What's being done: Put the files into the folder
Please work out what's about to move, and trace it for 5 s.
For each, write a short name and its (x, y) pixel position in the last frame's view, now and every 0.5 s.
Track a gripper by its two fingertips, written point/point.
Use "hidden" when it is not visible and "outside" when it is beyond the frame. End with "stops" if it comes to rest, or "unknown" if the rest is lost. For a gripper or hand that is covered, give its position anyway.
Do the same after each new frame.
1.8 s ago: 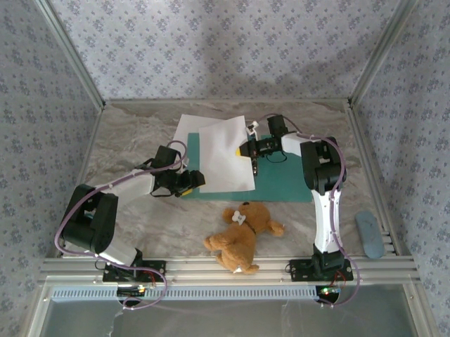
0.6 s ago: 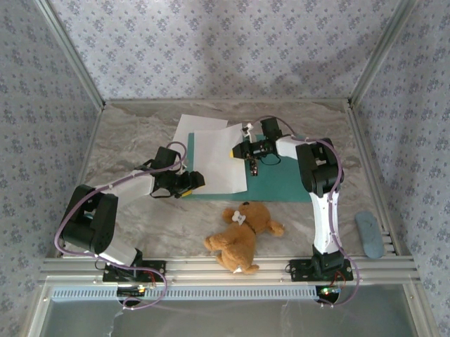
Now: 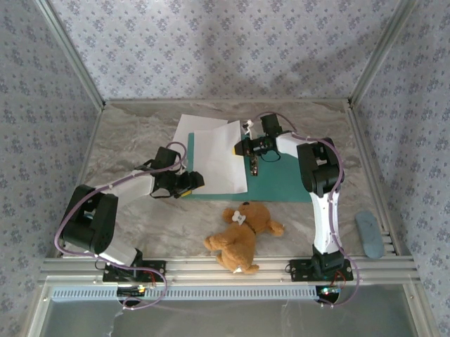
robot's left gripper: (191, 191)/(203, 185) (188, 191)/(200, 185) (187, 191)/(199, 185) (187, 191)/(199, 185) (187, 191)/(199, 185) (187, 191)/(199, 185) (187, 191)/(199, 185) (187, 192)/(199, 185) (183, 189)/(196, 183) stops
robot's right gripper: (232, 152)/(233, 152) (233, 149)/(233, 149) (232, 150)/(233, 150) (229, 154)/(229, 154) (228, 157)/(228, 157) (227, 155)/(227, 155) (225, 157)/(226, 157) (224, 156)/(226, 157) (227, 154)/(231, 154) (226, 160)/(228, 160) (229, 157)/(229, 157)

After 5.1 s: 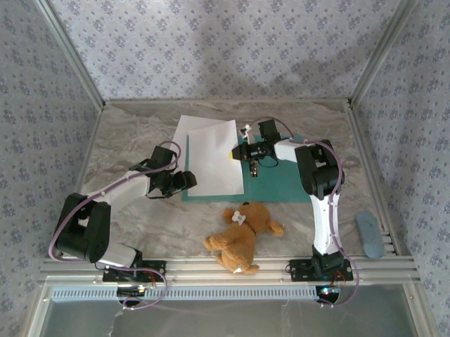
white paper sheet: (214, 160) (213, 163) (212, 165) (212, 165) (212, 166) stops
robot's left gripper: (180, 190)/(194, 184) (181, 190)/(194, 184) (181, 191)/(194, 185) (180, 189)/(194, 183) (193, 163)/(208, 160) (221, 165)/(235, 166) (232, 174)/(245, 174) (230, 177)/(243, 178) (218, 155)/(238, 160) (215, 161)/(234, 167) (216, 164)/(234, 170)
robot's right gripper: (230, 156)/(230, 156) (228, 159)/(228, 159) (226, 161)/(226, 161) (226, 157)/(231, 158) (245, 147)/(252, 148) (272, 168)/(280, 172) (274, 173)/(282, 177) stops

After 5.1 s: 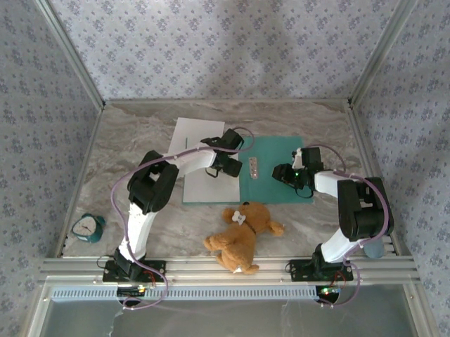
white paper sheet: (212, 169) (211, 171) (210, 170) (210, 170) (210, 170) (204, 168) (192, 164) stops
white paper sheet: (195, 149) (193, 150) (193, 150) (193, 150) (193, 150) (191, 149) (184, 148) stops
teal folder with metal clip: (247, 171) (246, 171) (245, 171) (245, 171) (245, 171) (239, 170) (227, 167) stops
robot's left gripper: (216, 164)/(234, 171) (215, 165)/(233, 171) (210, 166)/(228, 170) (211, 163)/(231, 167) (205, 159)/(224, 161) (202, 163)/(221, 165) (199, 161)/(218, 161) (214, 167)/(226, 167) (223, 172)/(231, 172) (226, 171)/(231, 171) (228, 173)/(233, 173)
robot's right gripper: (273, 174)/(281, 178) (273, 174)/(281, 178) (273, 175)/(281, 179) (273, 175)/(281, 179) (273, 175)/(281, 179) (266, 176)/(275, 180) (251, 171)/(259, 175) (251, 160)/(258, 164) (255, 168)/(262, 172) stops

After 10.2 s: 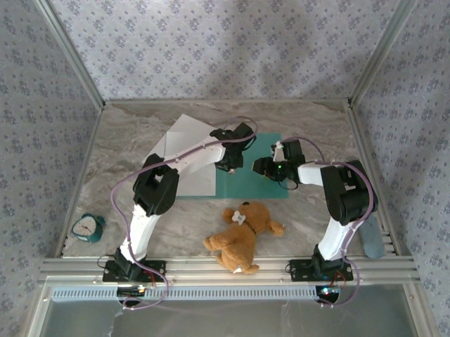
robot's left gripper: (227, 164)/(230, 164) (223, 158)/(227, 158) (220, 170)/(222, 170) (229, 141)/(230, 141) (229, 130)/(231, 130) (223, 166)/(227, 167) (230, 164)/(232, 164) (232, 150)/(233, 150) (224, 145)/(228, 145) (169, 145)/(175, 141) (160, 155)/(164, 152)
robot's right gripper: (253, 168)/(260, 172) (252, 169)/(259, 172) (253, 169)/(260, 172) (253, 169)/(260, 173) (255, 170)/(263, 175) (259, 170)/(267, 175) (257, 169)/(266, 173) (257, 169)/(265, 173) (257, 166)/(266, 170) (258, 160)/(267, 164) (257, 154)/(266, 158)

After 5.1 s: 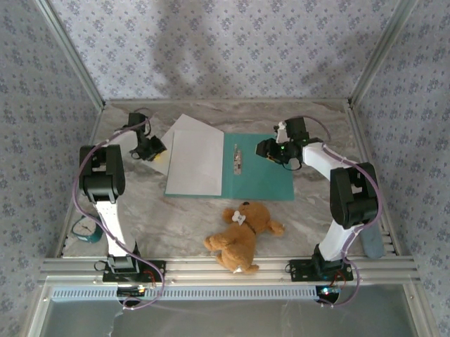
white paper sheet: (183, 148) (173, 162) (167, 171) (166, 171) (150, 179) (140, 184) (135, 185) (133, 178) (131, 171) stops
robot's left gripper: (159, 156)/(163, 152) (148, 177)/(153, 172) (150, 166)/(158, 162) (151, 163)/(157, 159) (131, 175)/(137, 169) (116, 186)/(120, 179) (135, 182)/(141, 176) (132, 168)/(137, 162) (121, 165)/(132, 154) (99, 196)/(114, 176) (108, 192)/(121, 174)
robot's right gripper: (256, 152)/(265, 156) (247, 141)/(255, 145) (222, 143)/(231, 145) (208, 149)/(216, 151) (194, 150)/(205, 153) (169, 158)/(181, 161) (166, 163)/(178, 165) (162, 163)/(173, 165) (159, 165)/(170, 165) (154, 166)/(165, 165) (150, 169)/(161, 168)

